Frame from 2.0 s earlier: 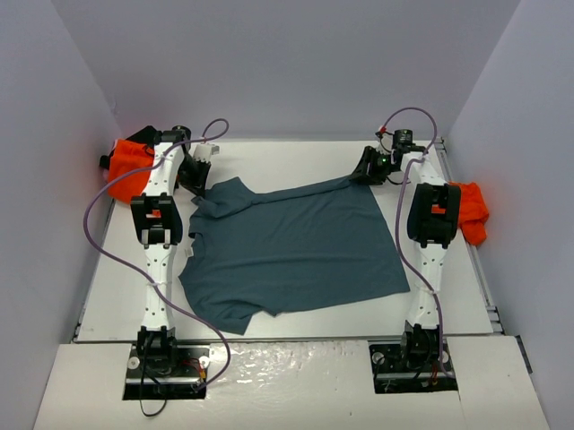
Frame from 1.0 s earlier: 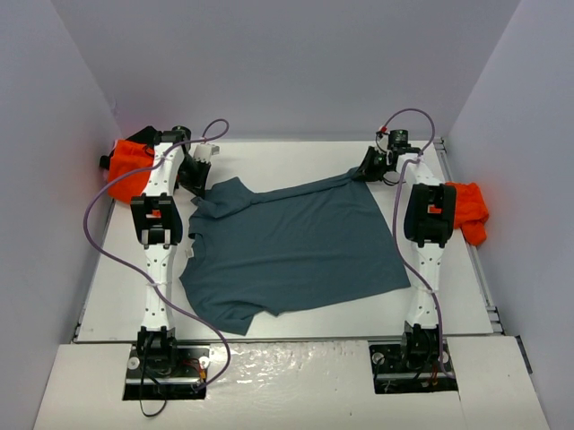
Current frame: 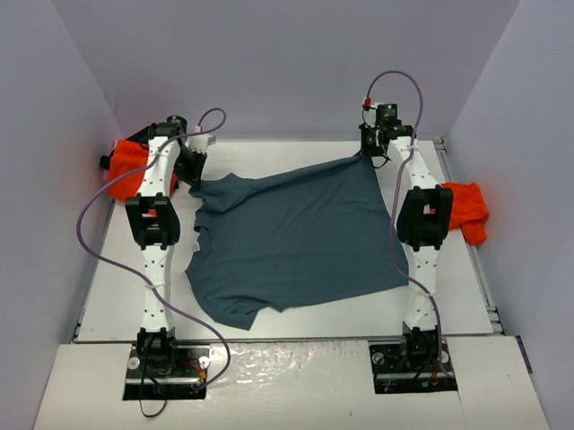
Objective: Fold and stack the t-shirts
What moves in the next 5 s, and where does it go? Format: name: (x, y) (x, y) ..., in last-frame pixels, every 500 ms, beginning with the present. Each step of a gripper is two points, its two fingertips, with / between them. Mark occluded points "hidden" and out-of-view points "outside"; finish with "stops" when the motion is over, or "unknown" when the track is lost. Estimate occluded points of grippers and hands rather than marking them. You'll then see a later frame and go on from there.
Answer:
dark teal t-shirt: (292, 240) (292, 240) (292, 241) (292, 244) (291, 248) (291, 208) (274, 169) (247, 157) (269, 186) (291, 211) (283, 202)
robot's left gripper: (198, 189)/(199, 189) (196, 185)/(197, 185) (196, 184)/(197, 184) (195, 184)/(197, 184) (196, 187)/(197, 187) (181, 156)/(182, 156) (132, 95)/(135, 96) (44, 104)/(49, 105) (135, 81)/(138, 82) (188, 139)/(189, 140) (176, 122)/(178, 123)
robot's right gripper: (361, 155)/(363, 155) (352, 161)/(370, 157) (354, 167)/(370, 162) (352, 168)/(353, 168) (360, 201)/(361, 201) (376, 145)/(377, 144) (409, 87)/(411, 86) (447, 77)/(451, 76) (418, 92)/(420, 91) (382, 146)/(384, 146) (371, 141)/(372, 140)

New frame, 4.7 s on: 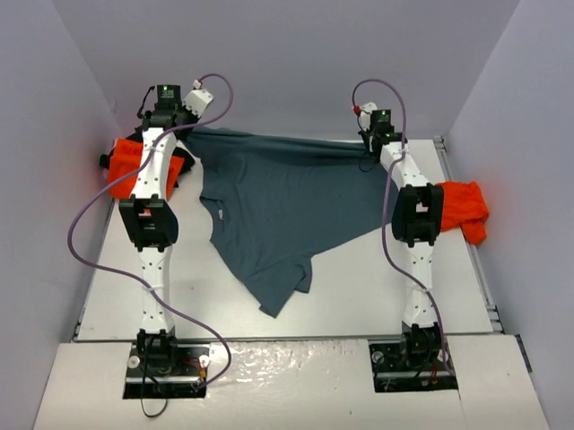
dark teal t-shirt: (288, 205) (285, 202) (291, 202) (285, 206) (267, 213) (252, 222) (262, 251) (266, 259) stops
robot's left gripper: (181, 132)/(183, 133) (182, 123)/(183, 124) (201, 124)/(203, 125) (168, 104)/(170, 105) (111, 126)/(114, 127) (124, 141)/(126, 143) (178, 203)/(180, 204) (192, 229)/(193, 230) (187, 227)/(188, 228) stops
robot's right gripper: (377, 150)/(379, 149) (371, 140)/(373, 139) (384, 152)/(385, 151) (423, 93)/(425, 92) (415, 127)/(418, 125) (403, 174)/(405, 173) (379, 232)/(380, 231) (378, 241)/(379, 240) (379, 248)/(388, 242) (373, 233)/(381, 228) (371, 238)/(378, 233)

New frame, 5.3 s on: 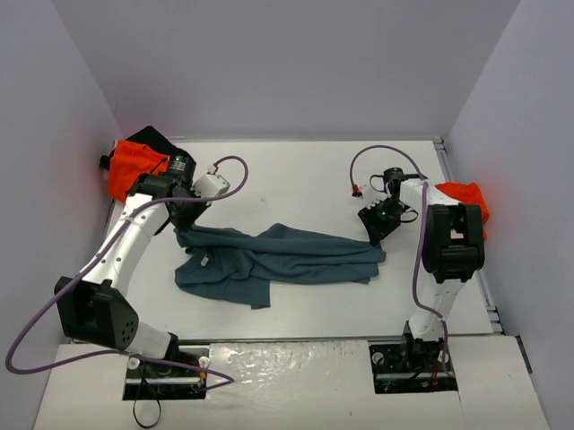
dark teal t-shirt: (266, 263) (266, 263) (266, 263) (266, 263) (266, 263) (266, 263) (266, 263) (266, 263) (266, 263) (266, 263) (268, 237)
robot's left gripper: (186, 225)/(187, 227) (185, 225)/(186, 226) (185, 225)/(186, 226) (184, 225)/(186, 226) (184, 225)/(185, 226) (184, 225)/(186, 226) (184, 224)/(186, 226) (184, 224)/(186, 226) (184, 225)/(186, 226) (185, 224)/(186, 225) (178, 213)/(180, 214)
robot's right gripper: (373, 244)/(380, 238) (374, 244)/(382, 239) (374, 237)/(382, 232) (373, 240)/(381, 234) (374, 247)/(381, 242) (379, 246)/(380, 245) (375, 246)/(382, 242) (373, 241)/(379, 238) (367, 242)/(373, 237) (371, 242)/(372, 241) (373, 232)/(375, 231)

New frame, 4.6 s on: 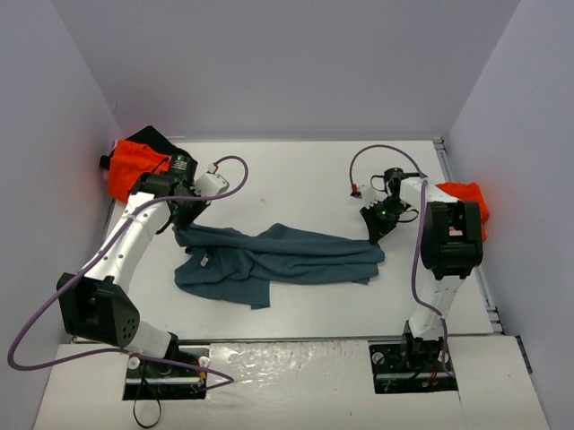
dark teal t-shirt: (266, 263) (268, 231) (259, 188) (206, 197) (264, 229) (284, 233) (284, 215) (283, 213) (282, 225) (283, 231) (283, 233)
robot's left gripper: (184, 224)/(185, 225) (172, 185)/(174, 187) (113, 117)/(116, 118) outside (116, 112)/(119, 114) (194, 132)/(195, 133) (189, 126)/(190, 127) (185, 135)/(186, 137) (206, 157)/(207, 159) (206, 183)/(207, 185) (205, 200)/(206, 202)
robot's right gripper: (371, 243)/(372, 242) (374, 203)/(375, 202) (406, 117)/(408, 115) (428, 131)/(431, 129) (416, 130)/(419, 128) (380, 152)/(382, 151) (376, 149)/(378, 148) (381, 150)/(383, 149) (382, 167)/(383, 166) (384, 173)/(385, 171) (384, 188)/(386, 186)

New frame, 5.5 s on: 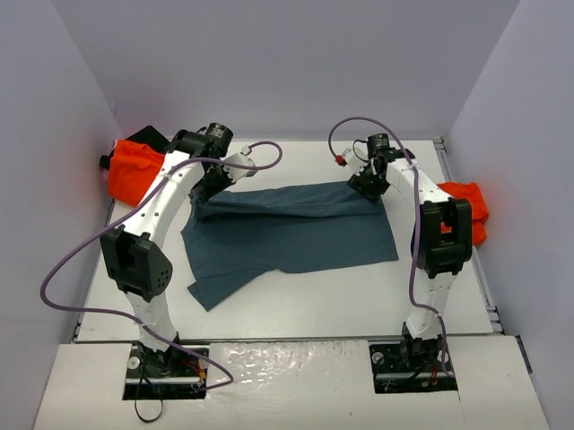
robot's left gripper: (202, 200)/(203, 202) (197, 201)/(202, 210) (200, 189)/(201, 191) (214, 192)/(214, 193) (211, 201)/(212, 201) (208, 201)/(209, 202) (203, 214)/(203, 215) (188, 254)/(188, 255) (186, 282)/(188, 288) (191, 292)/(192, 298) (211, 245)/(212, 246)
robot's right gripper: (372, 201)/(383, 185) (373, 211)/(385, 192) (374, 179)/(376, 177) (363, 192)/(364, 191) (369, 205)/(370, 203) (378, 200)/(379, 198) (372, 214)/(375, 209) (362, 232)/(365, 227) (338, 235)/(343, 228) (349, 228)/(355, 222) (348, 222)/(349, 221)

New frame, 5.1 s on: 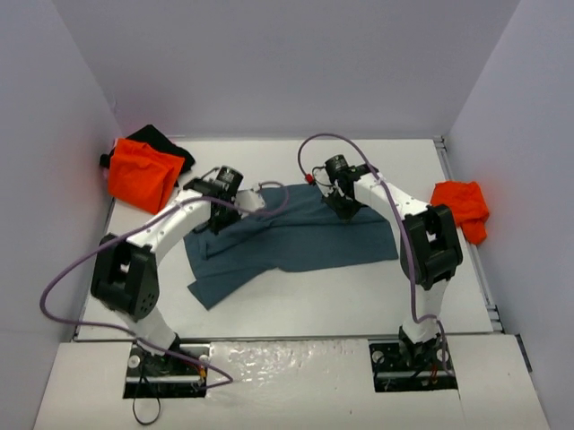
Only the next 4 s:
dark teal t-shirt: (284, 236) (284, 235) (286, 228) (291, 209) (292, 203) stops
robot's left gripper: (214, 227)/(215, 229) (209, 222)/(209, 223) (203, 202)/(204, 203) (198, 189)/(199, 190) (200, 183)/(201, 184) (199, 156)/(202, 158) (234, 174)/(235, 175) (229, 218)/(230, 219) (233, 229)/(234, 230)
robot's right gripper: (347, 221)/(348, 219) (343, 216)/(345, 214) (342, 197)/(343, 196) (354, 180)/(355, 179) (355, 176)/(356, 175) (360, 170)/(362, 169) (381, 156)/(383, 155) (386, 204)/(387, 203) (386, 219)/(388, 218)

